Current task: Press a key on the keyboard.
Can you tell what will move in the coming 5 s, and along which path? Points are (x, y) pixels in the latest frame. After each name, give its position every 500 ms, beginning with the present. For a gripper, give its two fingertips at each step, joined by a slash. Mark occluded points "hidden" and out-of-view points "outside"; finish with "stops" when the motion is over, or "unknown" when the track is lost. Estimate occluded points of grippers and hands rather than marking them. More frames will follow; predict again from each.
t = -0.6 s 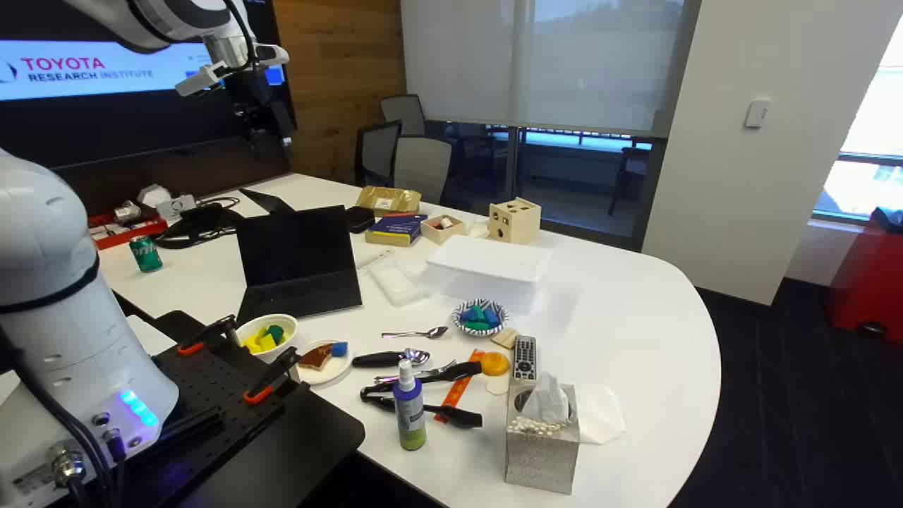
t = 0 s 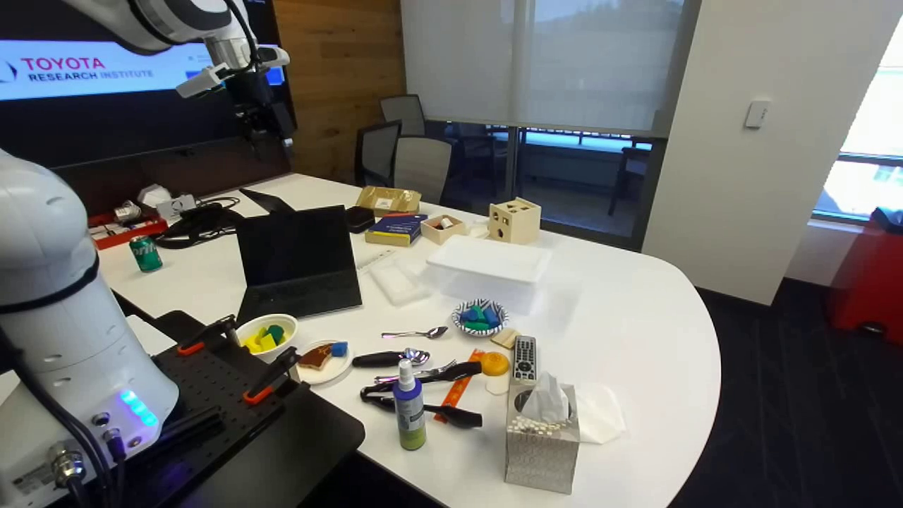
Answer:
gripper: (292, 159)/(268, 162) (322, 190)/(292, 191) (328, 233)/(298, 231) (335, 257)/(316, 256) (332, 261)/(330, 261) (336, 268)/(335, 268) (339, 272)/(339, 272) (340, 275)/(339, 275) (340, 275)/(339, 275) (338, 269)/(338, 269) (347, 260)/(334, 258)

